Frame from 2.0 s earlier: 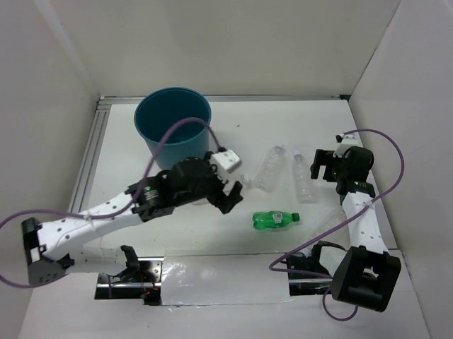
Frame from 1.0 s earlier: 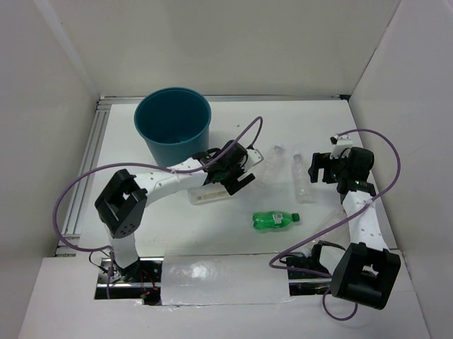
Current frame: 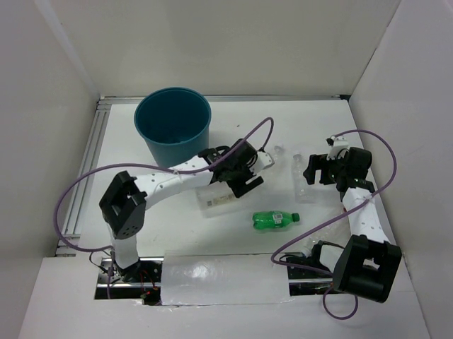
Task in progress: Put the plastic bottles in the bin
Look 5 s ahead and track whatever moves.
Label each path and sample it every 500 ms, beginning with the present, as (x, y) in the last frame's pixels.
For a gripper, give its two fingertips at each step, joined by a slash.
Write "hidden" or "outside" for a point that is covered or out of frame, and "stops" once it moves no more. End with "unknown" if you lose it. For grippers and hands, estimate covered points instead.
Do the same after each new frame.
large clear bottle with cream label: (225, 198) (225, 102) (198, 104) (185, 122) (178, 139) (177, 140) stops
slim clear bottle: (303, 177) (303, 177) (303, 177) (303, 177) (305, 172) (310, 118) (225, 81) (181, 102) (176, 119) stops
green bottle: (275, 220) (275, 220) (275, 220) (275, 220) (275, 220) (275, 220) (275, 220) (275, 220) (275, 220) (274, 219) (256, 159)
robot's left gripper: (234, 173)/(244, 191) (222, 84)/(244, 101) (159, 74)/(185, 79) (172, 82)/(199, 89) (183, 85)/(210, 97) (245, 195)/(255, 218) (250, 208)/(260, 231) (254, 206)/(265, 229) (262, 209)/(270, 231) (268, 214)/(273, 229) (246, 139)/(259, 151)
robot's right gripper: (304, 173)/(325, 170) (305, 173)/(324, 170) (301, 175)/(320, 172) (294, 176)/(313, 173) (294, 179)/(310, 177) (300, 141)/(311, 137) (225, 85)/(230, 74) (170, 112)/(174, 94) (232, 75)/(245, 61) (301, 124)/(315, 119) (334, 148)/(340, 148)

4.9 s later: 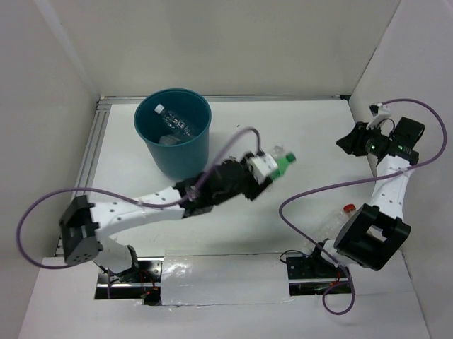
green bottle: (273, 173) (199, 112) hidden hidden hidden hidden hidden hidden hidden hidden hidden
red-capped bottle: (359, 226) (359, 226) (359, 226) (359, 226) (359, 226) hidden (345, 208) (318, 146) (287, 84) (241, 77) (183, 97)
clear bottle with blue and white cap: (326, 230) (326, 230) (325, 230) (325, 230) (322, 227) (304, 194) (300, 185) (303, 188) (307, 192) (309, 194) hidden
robot's left gripper: (258, 168)/(268, 182) (177, 100)/(195, 103) (161, 113)/(188, 116) (220, 111)/(246, 124) (240, 141)/(260, 150) (254, 140)/(272, 149) (255, 147)/(272, 156) (258, 158)/(275, 168) (250, 165)/(268, 175) (253, 173)/(271, 187) (247, 185)/(265, 199)
robot's right gripper: (336, 142)/(342, 141) (324, 160)/(338, 160) (328, 170)/(348, 171) (340, 196)/(362, 192) (346, 218)/(367, 212) (338, 225)/(356, 221) (336, 212)/(347, 210) (343, 121)/(355, 116) (281, 79)/(290, 67) (238, 74)/(244, 61) (172, 96)/(177, 82)

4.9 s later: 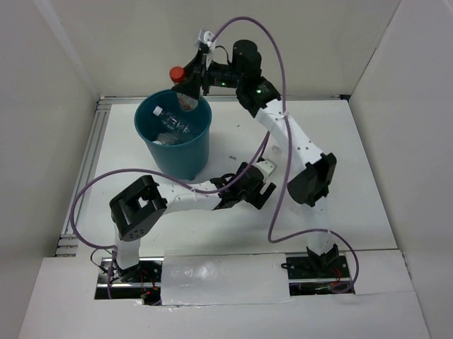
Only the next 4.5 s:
red-capped bottle: (183, 90) (182, 124) (181, 136) (181, 136) hidden hidden (181, 136) stops
clear ribbed bottle with white cap: (263, 168) (266, 165) (267, 164) (255, 118) (212, 97) (188, 112) (191, 117) stops
clear bottle with blue and white cap: hidden (311, 194) (311, 194) (310, 194) (309, 194) (305, 193) (301, 187) (291, 127) (219, 86) (161, 100)
robot's left gripper: (247, 183)/(265, 198) (254, 171)/(272, 185) (254, 167)/(270, 179) (260, 148)/(271, 156) (178, 101)/(193, 101) (162, 118)/(188, 117) (169, 142)/(195, 151) (185, 194)/(205, 204) (188, 217)/(207, 223) (188, 217)/(208, 223)
robot's right gripper: (172, 87)/(176, 75) (191, 80)/(201, 60) (331, 77)/(347, 74) (336, 137)/(338, 137) (319, 169)/(335, 172) (311, 178)/(328, 184) (299, 180)/(305, 182) (295, 133)/(300, 133) (220, 66)/(223, 61) (171, 96)/(181, 80)

